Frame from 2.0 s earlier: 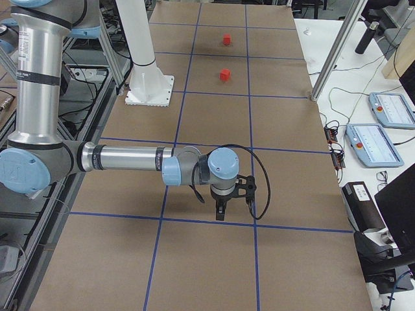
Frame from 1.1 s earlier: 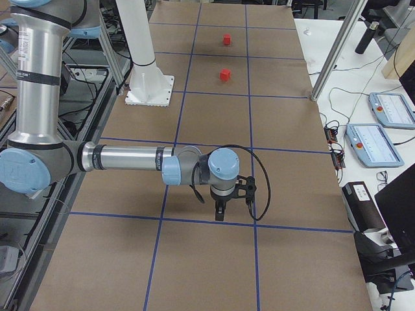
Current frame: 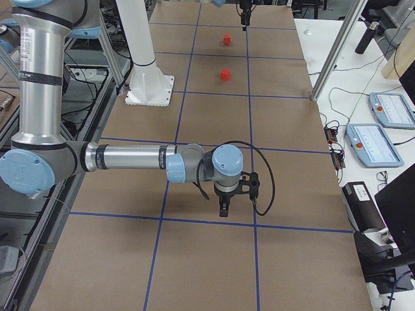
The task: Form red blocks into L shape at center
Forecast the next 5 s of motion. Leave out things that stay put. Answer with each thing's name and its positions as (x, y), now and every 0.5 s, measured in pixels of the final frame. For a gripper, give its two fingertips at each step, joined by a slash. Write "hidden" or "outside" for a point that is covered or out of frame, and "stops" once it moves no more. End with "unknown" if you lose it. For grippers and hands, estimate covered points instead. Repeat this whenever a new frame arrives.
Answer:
red block: (224, 75) (224, 75) (224, 75) (224, 75) (225, 75) (225, 76) (226, 76) (229, 78) (237, 85) (242, 88) (245, 90)
robot's left gripper: (247, 27)/(244, 32) (233, 53)/(230, 60) (229, 62)/(225, 70) (229, 66)/(225, 74) (227, 69)/(223, 77) (225, 70)/(221, 78) (224, 72)/(222, 78) (227, 74)/(226, 79) (236, 83)/(236, 88) (242, 85)/(243, 91) (244, 88)/(245, 93)

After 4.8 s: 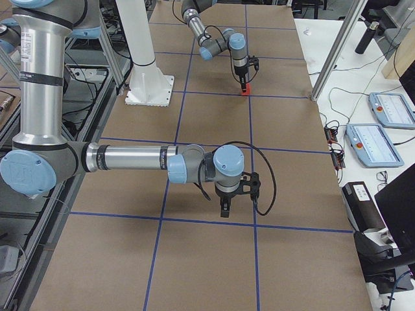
robot's left gripper: (243, 87)/(244, 92) (245, 89)/(245, 95) (245, 86)/(245, 95) (253, 77)/(255, 86) (260, 63)/(263, 70) (261, 44)/(264, 50) (259, 39)/(261, 46) stops
robot's right gripper: (226, 189)/(225, 212) (226, 189)/(225, 212) (226, 189)/(225, 212) (232, 183)/(232, 205) (233, 171)/(239, 190) (220, 151)/(231, 166) (212, 150)/(223, 163) (208, 154)/(218, 168) (205, 160)/(215, 173) (203, 163)/(213, 176) (206, 164)/(212, 171)

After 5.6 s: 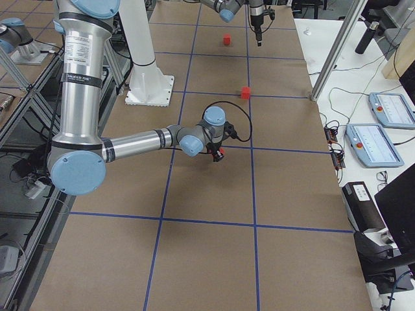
red block: (218, 153) (222, 118) (226, 93) (227, 90) (229, 87) (230, 87) (232, 88) (234, 89) (236, 90) stops
robot's left gripper: (257, 40)/(259, 46) (257, 38)/(258, 45) (260, 30)/(261, 36) stops
robot's right gripper: (210, 152)/(215, 159) (220, 118)/(223, 126) (219, 86)/(220, 93) (221, 78)/(220, 84) (224, 83)/(223, 89) (226, 85)/(225, 91) (228, 86)/(228, 92) (230, 87)/(230, 93) (233, 88)/(232, 94) stops

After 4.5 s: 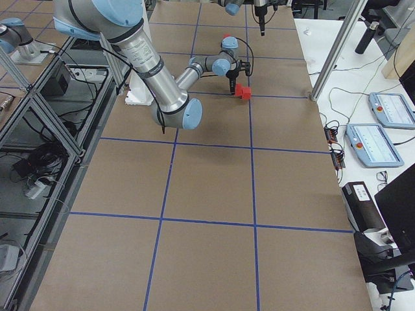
robot's left gripper: (261, 29)/(262, 36) (262, 29)/(262, 35) (262, 29)/(263, 35) (262, 28)/(263, 35) (262, 28)/(263, 35) (262, 28)/(263, 35) (263, 28)/(263, 35) (257, 27)/(258, 33) (242, 22)/(243, 28) (233, 23)/(234, 29) (229, 30)/(230, 36)
robot's right gripper: (233, 88)/(233, 94) (234, 89)/(234, 95) (234, 89)/(234, 95) (235, 89)/(235, 95) (235, 89)/(235, 95) (235, 88)/(235, 96) (236, 83)/(236, 94) (244, 77)/(244, 88) (253, 77)/(252, 89) (256, 86)/(257, 98) (256, 89)/(256, 101)

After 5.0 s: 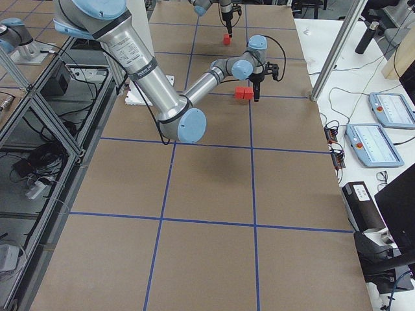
robot's left gripper: (229, 30)/(230, 37) (228, 33)/(229, 40) (229, 36)/(230, 42) (229, 35)/(229, 39) (238, 36)/(240, 40) (253, 47)/(259, 50) (261, 58)/(268, 60) (256, 71)/(264, 72) (250, 74)/(258, 75) stops
robot's right gripper: (256, 89)/(256, 101) (256, 89)/(256, 101) (256, 89)/(256, 101) (256, 88)/(256, 100) (257, 87)/(258, 100) (263, 100)/(265, 112) (263, 109)/(266, 122) (261, 117)/(264, 131) stops

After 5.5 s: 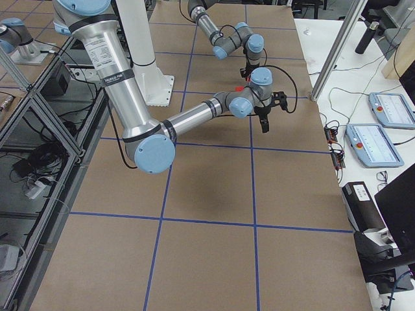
robot's left gripper: (246, 79)/(254, 78) (242, 82)/(251, 81) (242, 82)/(250, 81) (241, 83)/(250, 82) (240, 84)/(248, 83) stops

